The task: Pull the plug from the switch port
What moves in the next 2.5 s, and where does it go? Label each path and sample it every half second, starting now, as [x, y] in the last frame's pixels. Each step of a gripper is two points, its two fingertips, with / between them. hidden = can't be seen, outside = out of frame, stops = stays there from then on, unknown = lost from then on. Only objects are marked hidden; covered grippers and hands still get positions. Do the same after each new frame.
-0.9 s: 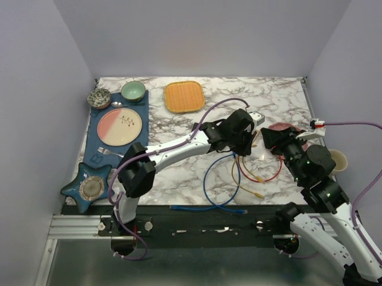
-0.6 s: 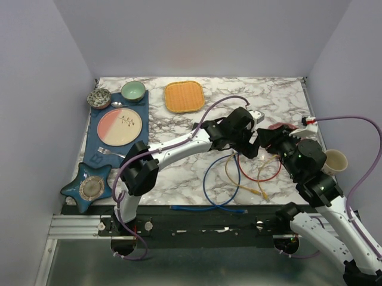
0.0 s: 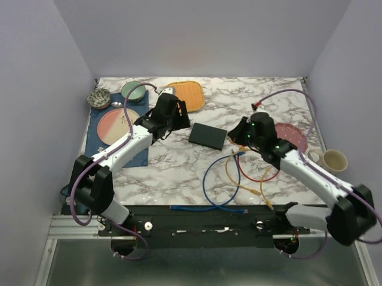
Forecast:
black network switch: [208, 136] [208, 136] [208, 136] [207, 137] [192, 142] [186, 147]
robot's left gripper: [175, 125]/[190, 122] [184, 126]/[184, 126] [183, 130]/[183, 130] [185, 132]/[185, 132] [175, 141]/[175, 141] [167, 149]/[167, 149]
robot's right gripper: [230, 133]/[230, 133] [220, 130]/[220, 130] [231, 136]/[231, 136] [225, 135]/[225, 135] [210, 142]/[210, 142] [202, 145]/[202, 145]

